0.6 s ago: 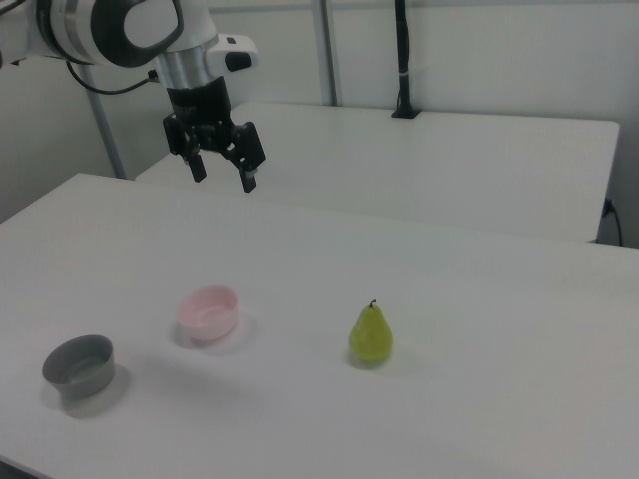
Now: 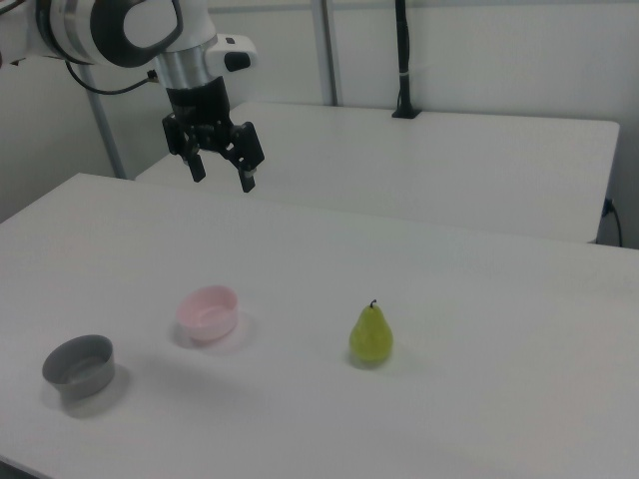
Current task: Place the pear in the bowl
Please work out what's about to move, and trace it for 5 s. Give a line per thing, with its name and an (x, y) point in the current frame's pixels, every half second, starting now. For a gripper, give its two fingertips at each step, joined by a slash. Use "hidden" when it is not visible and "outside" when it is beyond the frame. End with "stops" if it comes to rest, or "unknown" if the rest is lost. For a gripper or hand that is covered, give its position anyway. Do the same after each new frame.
green pear: (371, 336) (371, 336) (371, 336) (371, 336) (371, 335) (371, 331) (370, 327) (345, 305) (286, 257) (226, 210) (212, 229)
gripper: (249, 189)/(203, 180) (252, 189)/(205, 182) (293, 210)/(240, 209) (352, 251)/(302, 250) (383, 309)/(335, 305) (389, 332)/(344, 327) (385, 333)/(354, 330) (369, 297)/(337, 294) (300, 225)/(266, 223) (245, 204)/(214, 200) (213, 221)/(184, 218)

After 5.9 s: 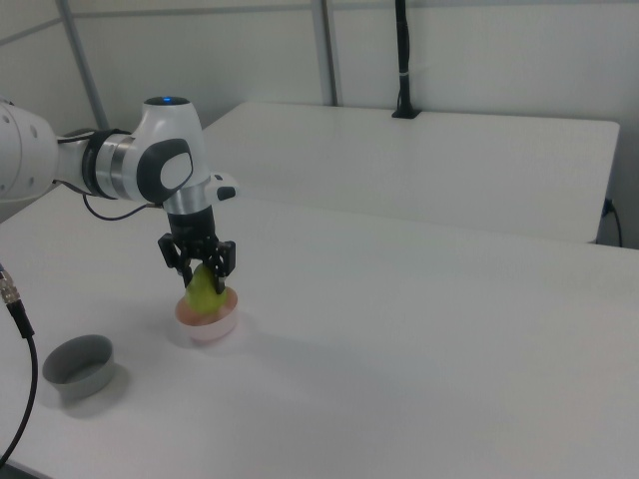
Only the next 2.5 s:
green pear: (206, 291) (208, 302) (204, 305) stops
gripper: (219, 292)/(192, 287) (221, 299)/(191, 295) (229, 282)/(189, 275) (223, 220)/(182, 212) (236, 206)/(193, 198) (245, 198)/(202, 188)

